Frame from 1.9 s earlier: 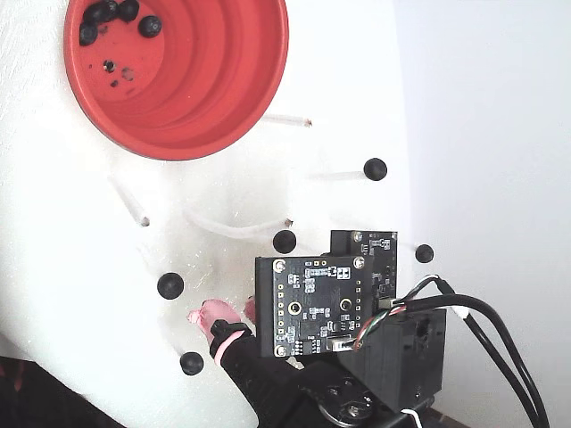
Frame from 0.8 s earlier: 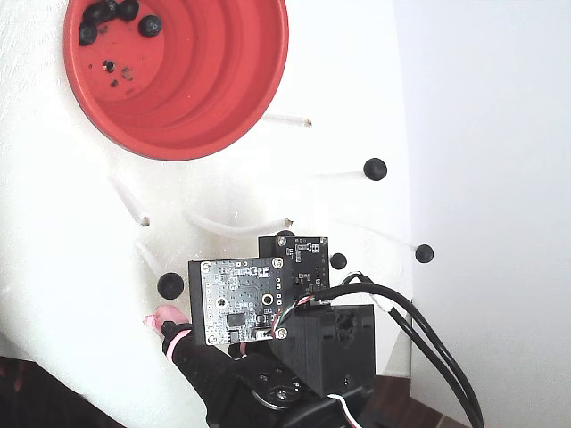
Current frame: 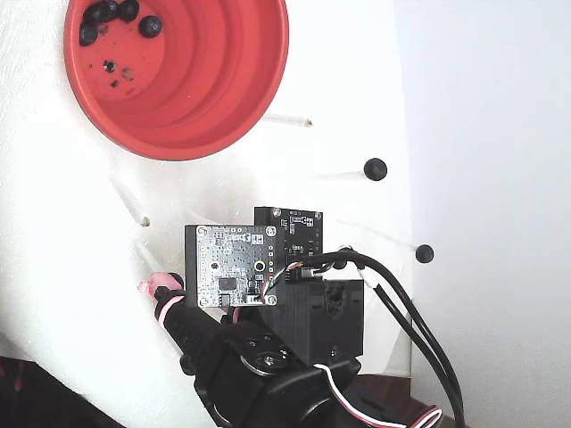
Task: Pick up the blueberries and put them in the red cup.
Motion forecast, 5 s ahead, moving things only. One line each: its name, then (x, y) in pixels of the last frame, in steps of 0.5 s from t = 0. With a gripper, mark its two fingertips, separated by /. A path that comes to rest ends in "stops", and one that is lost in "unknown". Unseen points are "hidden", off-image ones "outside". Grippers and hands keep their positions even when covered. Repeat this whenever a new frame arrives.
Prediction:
black gripper with pink fingertips: (159, 280)/(201, 278) (149, 274)/(189, 272) (141, 270)/(180, 269) (144, 264)/(179, 264) (146, 261)/(182, 261) (146, 263)/(180, 263) (148, 266)/(177, 265) (153, 266)/(179, 264) (161, 261)/(189, 260) (176, 247)/(207, 247) (198, 207)/(232, 209)

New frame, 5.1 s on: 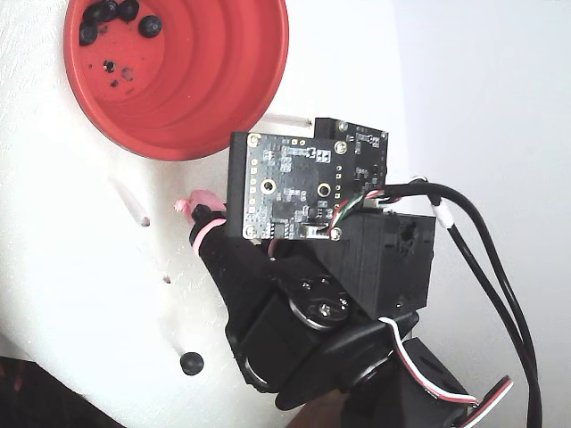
blueberry: hidden hidden hidden hidden (98, 60) (152, 56) stops
black gripper with pink fingertips: (203, 198)/(237, 201) (229, 152)/(265, 159) (230, 108)/(267, 115) (211, 85)/(248, 91) (207, 78)/(255, 90) (232, 94)/(284, 107) (256, 137)/(302, 147) (279, 165)/(323, 174) (298, 189)/(339, 196) (316, 212)/(356, 218) (347, 229)/(386, 236)

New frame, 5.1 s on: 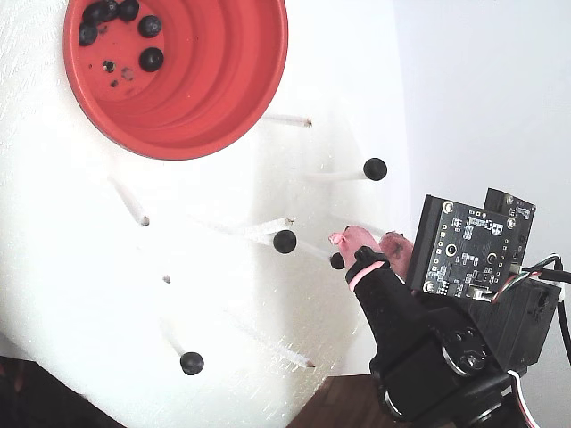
black gripper with pink fingertips: (354, 233)/(393, 240) (362, 239)/(400, 247) (363, 238)/(398, 247) (365, 217)/(398, 228) (364, 198)/(396, 211) (362, 178)/(394, 193) (357, 163)/(389, 181) (352, 158)/(382, 176) (361, 154)/(386, 173) (355, 154)/(380, 173) (347, 153)/(377, 172)

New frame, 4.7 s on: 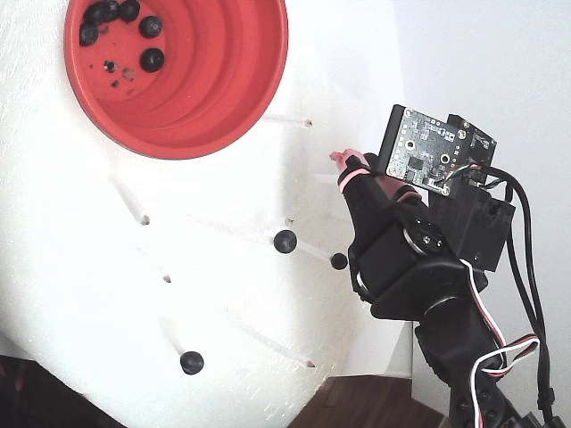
blueberry: (368, 165) (366, 162) (350, 136) (323, 109) (250, 83) (176, 57) (117, 36) stops
black gripper with pink fingertips: (351, 154)/(377, 173) (344, 152)/(377, 172) (327, 124)/(365, 143) (306, 101)/(349, 118) (273, 94)/(319, 111) (240, 88)/(289, 104) (221, 85)/(273, 100) (261, 101)/(309, 115) (288, 133)/(334, 147) (306, 174)/(350, 185) (315, 213)/(356, 222)

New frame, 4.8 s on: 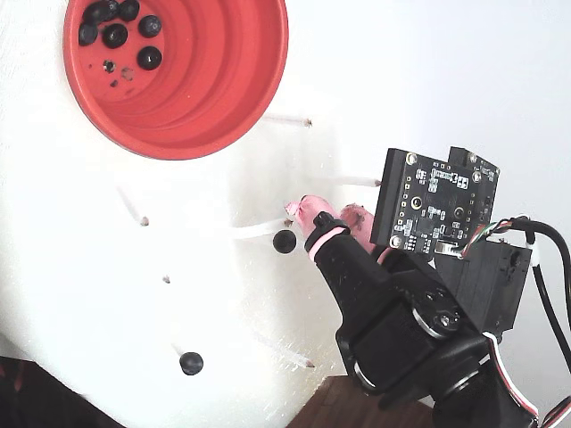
black gripper with pink fingertips: (312, 202)/(354, 212) (320, 229)/(359, 238) (328, 256)/(365, 263) (338, 270)/(374, 278) (331, 273)/(366, 282) (308, 266)/(343, 276) (287, 255)/(323, 265) (281, 238)/(316, 250) (274, 233)/(306, 245) (269, 233)/(299, 244) (268, 232)/(297, 243)

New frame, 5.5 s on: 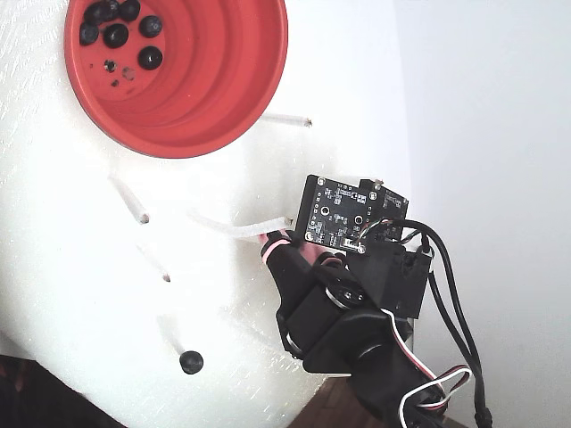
blueberry: (289, 241) (298, 233) (307, 229) (316, 224) (326, 219) (309, 204) (283, 184) (260, 157) (236, 111) (223, 87) (87, 60)
black gripper with pink fingertips: (272, 230)/(297, 243) (279, 222)/(308, 237) (288, 216)/(319, 231) (295, 210)/(328, 223) (303, 204)/(338, 215) (284, 190)/(323, 198) (257, 171)/(297, 178) (232, 144)/(273, 152) (211, 97)/(250, 105) (198, 72)/(236, 81) (192, 70)/(238, 82)

